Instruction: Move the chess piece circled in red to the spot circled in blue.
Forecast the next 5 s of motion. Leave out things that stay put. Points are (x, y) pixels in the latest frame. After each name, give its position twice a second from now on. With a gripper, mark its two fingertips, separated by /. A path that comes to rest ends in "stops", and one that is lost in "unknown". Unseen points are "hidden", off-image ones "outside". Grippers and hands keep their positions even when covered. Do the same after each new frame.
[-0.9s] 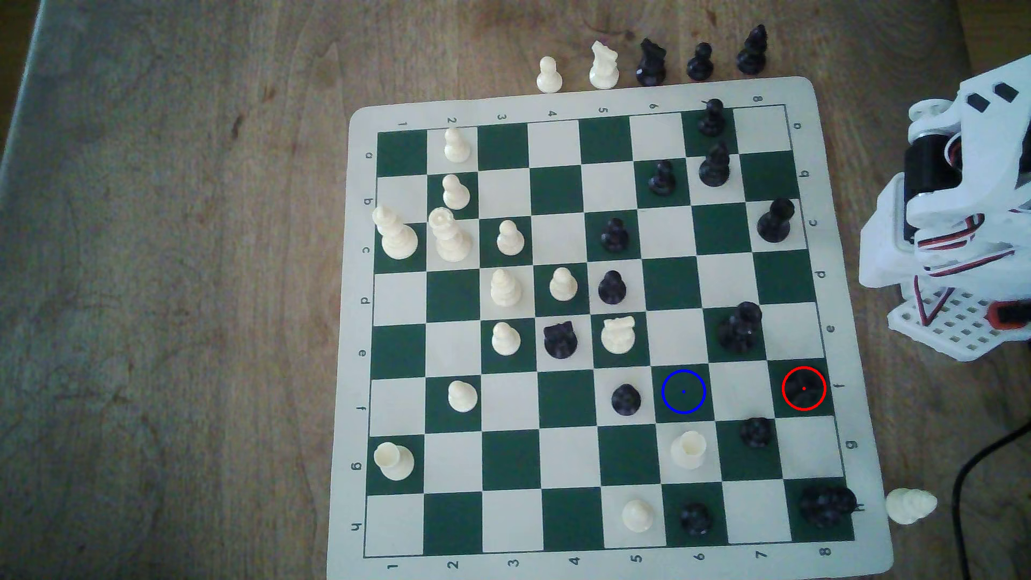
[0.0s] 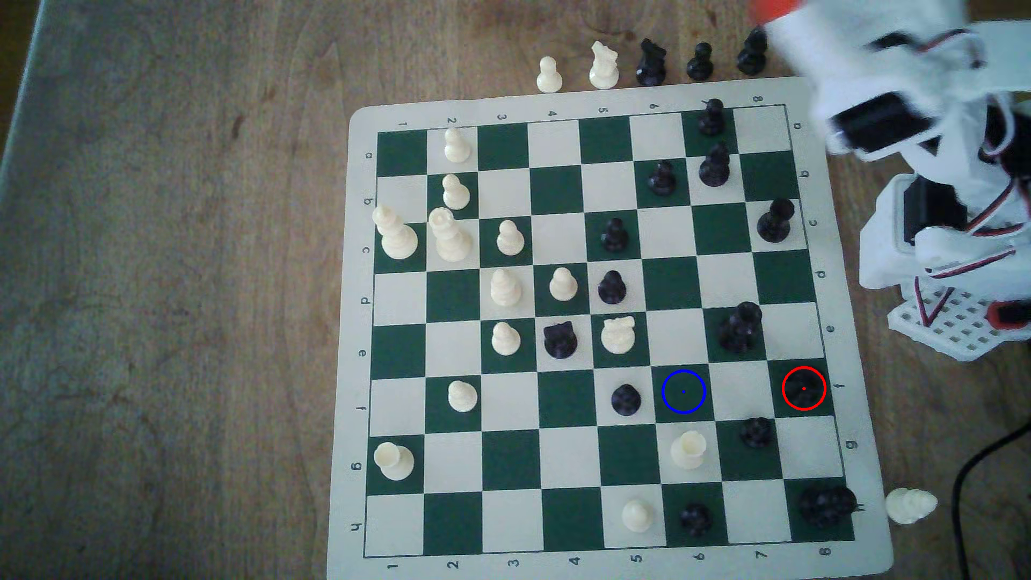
gripper: outside (718, 183)/(720, 199) (819, 320)/(825, 327) (828, 331)/(856, 357) (821, 347)/(847, 370) (809, 366)/(832, 386) (798, 372)/(818, 389) (797, 378)/(807, 385) (821, 359)/(831, 366) (756, 373)/(764, 381) (683, 386)/(690, 394)

